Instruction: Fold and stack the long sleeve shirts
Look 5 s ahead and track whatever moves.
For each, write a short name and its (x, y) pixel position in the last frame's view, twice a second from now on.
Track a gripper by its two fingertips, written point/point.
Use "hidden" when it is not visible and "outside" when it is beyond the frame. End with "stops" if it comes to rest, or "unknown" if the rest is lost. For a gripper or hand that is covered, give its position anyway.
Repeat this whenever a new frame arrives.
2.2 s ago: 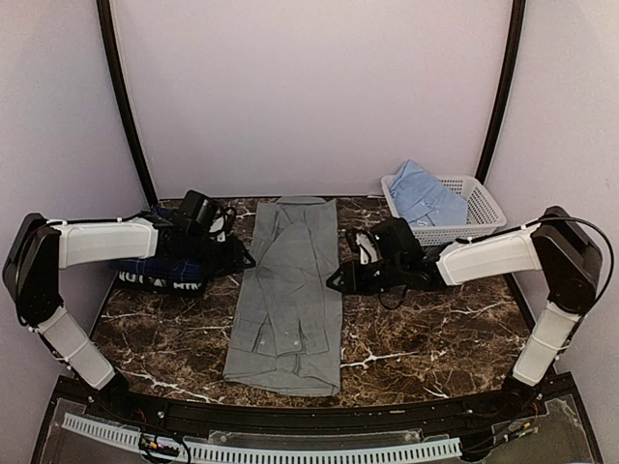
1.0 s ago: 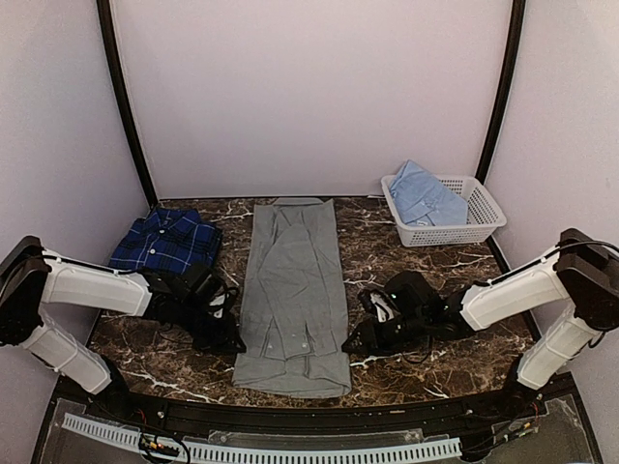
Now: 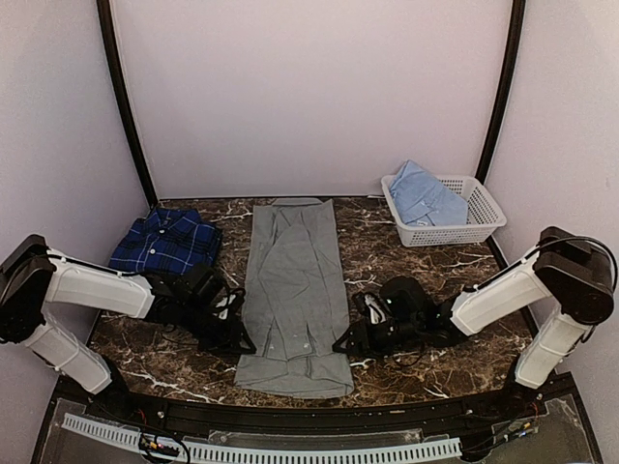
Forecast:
grey long sleeve shirt: (294, 302) (294, 302) (294, 303) (294, 304) (294, 288) (293, 271) (294, 269) (299, 285) stops
robot's left gripper: (245, 354)/(255, 352) (249, 358)/(252, 357) (249, 357)/(249, 356) (251, 351)/(251, 351) (252, 324)/(252, 324) (258, 290)/(258, 289) (258, 302)/(259, 301) (255, 318)/(256, 317) (249, 305)/(260, 292) (237, 319)/(252, 307) (243, 342)/(257, 334)
robot's right gripper: (334, 349)/(344, 352) (331, 351)/(336, 352) (336, 351)/(336, 351) (336, 344)/(337, 344) (333, 312)/(333, 313) (325, 277)/(325, 277) (328, 291)/(328, 291) (335, 309)/(335, 309) (334, 294)/(342, 300) (339, 310)/(351, 314) (342, 330)/(355, 331)

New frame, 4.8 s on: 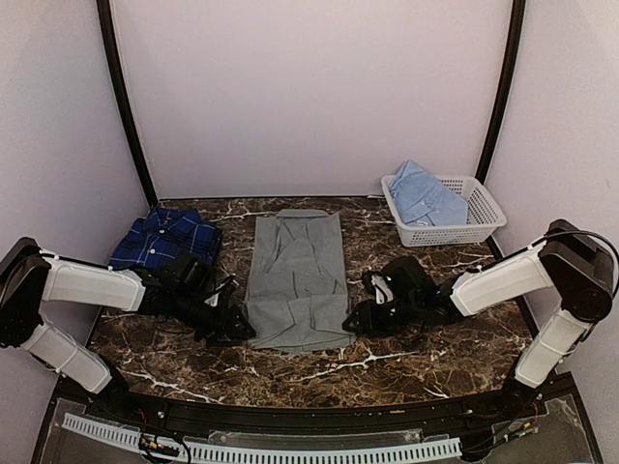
grey long sleeve shirt: (298, 284) (298, 280) (298, 276) (298, 274) (298, 274) (298, 274) (299, 280) (300, 290) (301, 300) stops
robot's left gripper: (240, 342)/(254, 334) (249, 346)/(258, 340) (258, 328)/(259, 328) (257, 289)/(259, 287) (252, 268)/(263, 255) (247, 259)/(259, 246) (272, 262)/(278, 256) (270, 278)/(276, 273) (256, 306)/(263, 301) (249, 301)/(256, 297) (238, 324)/(245, 321)
robot's right gripper: (344, 327)/(357, 329) (340, 336)/(351, 337) (337, 322)/(337, 322) (330, 271)/(331, 272) (332, 244)/(344, 251) (321, 251)/(333, 253) (307, 259)/(316, 259) (308, 273)/(317, 272) (319, 301)/(329, 299) (337, 303)/(346, 302) (343, 304)/(352, 303)

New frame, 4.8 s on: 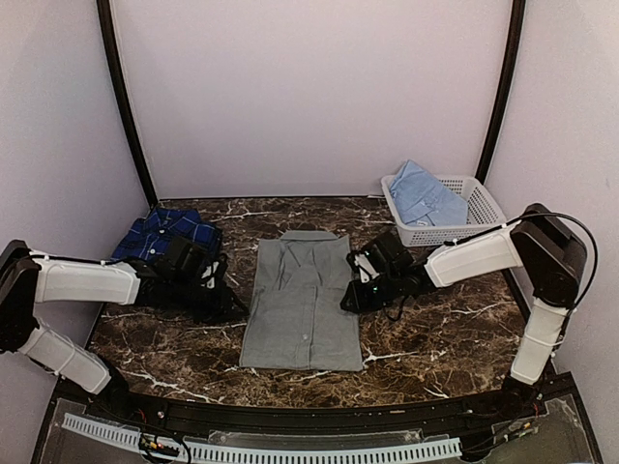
grey long sleeve shirt: (303, 304) (303, 304) (303, 304) (303, 304) (303, 304) (303, 304) (303, 304) (303, 299) (306, 266) (310, 267) (315, 328)
robot's left gripper: (241, 317)/(248, 313) (233, 343)/(242, 339) (233, 360)/(242, 357) (231, 364)/(242, 361) (234, 368)/(245, 365) (241, 369)/(247, 367) (245, 368)/(245, 368) (249, 338)/(249, 338) (259, 252)/(259, 251) (269, 269)/(269, 269) (260, 310)/(260, 310)
robot's right gripper: (342, 306)/(350, 305) (348, 319)/(358, 318) (355, 360)/(365, 358) (355, 367)/(365, 365) (352, 370)/(361, 369) (354, 370)/(358, 370) (360, 368)/(360, 368) (358, 333)/(358, 333) (343, 236)/(343, 236) (345, 261)/(345, 261) (358, 302)/(358, 302)

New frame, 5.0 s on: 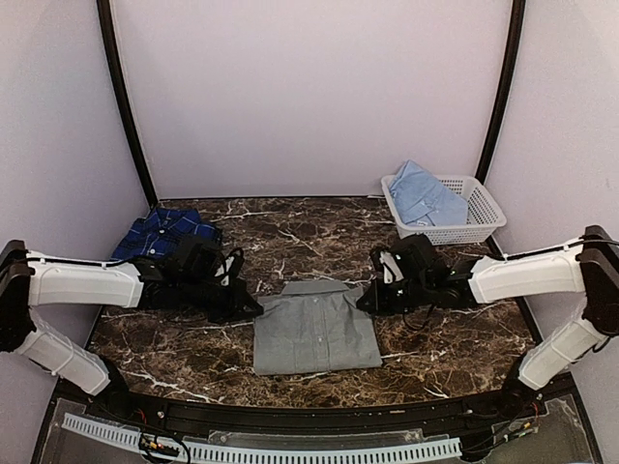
grey long sleeve shirt: (315, 329) (312, 322) (313, 300) (311, 283) (312, 269) (312, 263) (311, 258) (310, 257) (310, 257) (312, 269) (315, 320)
robot's left gripper: (261, 311)/(261, 311) (255, 297)/(256, 297) (260, 277)/(260, 277) (257, 257)/(257, 257) (272, 246)/(272, 246) (273, 250)/(273, 250) (264, 226)/(268, 224) (252, 230)/(266, 223) (264, 244)/(277, 238) (266, 264)/(279, 259) (261, 323)/(275, 320)
robot's right gripper: (358, 305)/(358, 305) (362, 287)/(362, 287) (361, 272)/(361, 272) (359, 251)/(359, 251) (356, 248)/(356, 248) (354, 250)/(354, 250) (355, 227)/(358, 228) (340, 226)/(354, 228) (318, 235)/(332, 234) (319, 251)/(338, 247) (322, 314)/(342, 305)

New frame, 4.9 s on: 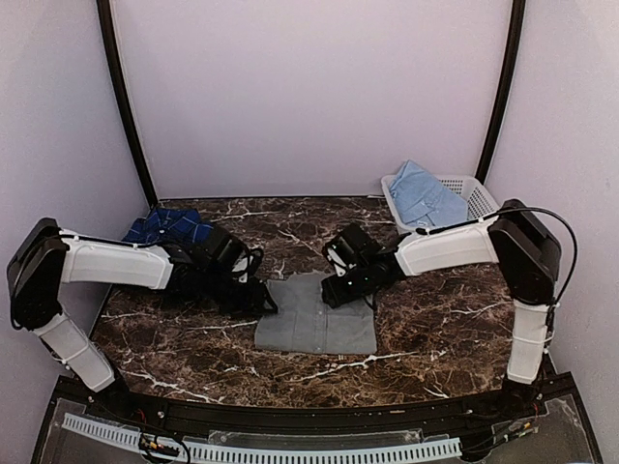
grey long sleeve shirt: (316, 315) (310, 345) (309, 345) (309, 345) (308, 340) (298, 332) (298, 324) (302, 317) (300, 306) (290, 282) (271, 272)
robot's left gripper: (263, 314)/(277, 310) (246, 314)/(261, 310) (248, 312)/(263, 308) (260, 312)/(266, 311) (260, 293)/(261, 293) (241, 296)/(241, 296) (243, 303)/(244, 303) (247, 301)/(247, 301) (243, 281)/(243, 281) (234, 253)/(234, 253) (230, 253)/(230, 253)
robot's right gripper: (324, 299)/(344, 292) (332, 292)/(354, 286) (355, 306)/(371, 303) (357, 310)/(364, 309) (360, 302)/(360, 302) (343, 282)/(343, 282) (330, 271)/(330, 271) (339, 276)/(339, 276) (341, 263)/(341, 263) (329, 228)/(329, 228) (326, 229)/(331, 229)

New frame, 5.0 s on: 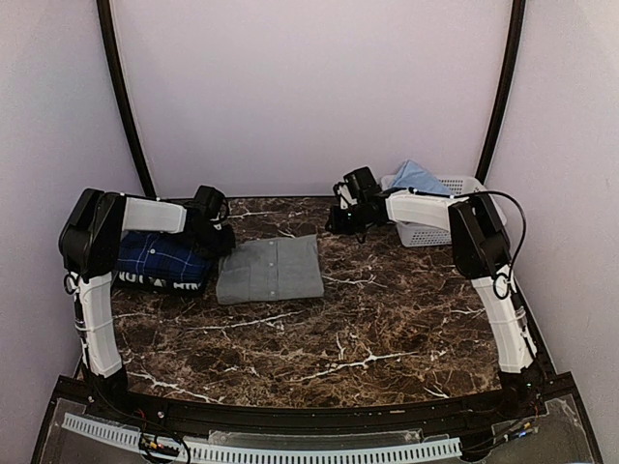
grey long sleeve shirt: (270, 272) (270, 272) (270, 272) (275, 276) (289, 304) (291, 310) stops
robot's left gripper: (230, 253)/(230, 252) (222, 240)/(236, 236) (233, 249)/(248, 245) (238, 293)/(249, 289) (239, 321)/(249, 318) (238, 323)/(245, 320) (240, 348)/(246, 347) (226, 319)/(237, 315) (226, 319)/(242, 314) (238, 315)/(253, 310) (245, 315)/(247, 314)
robot's right gripper: (326, 229)/(331, 229) (311, 232)/(326, 230) (285, 254)/(300, 249) (285, 281)/(300, 275) (309, 321)/(325, 315) (301, 312)/(318, 307) (292, 321)/(308, 315) (290, 314)/(310, 307) (325, 307)/(334, 305) (333, 317)/(341, 315) (332, 315)/(341, 313)

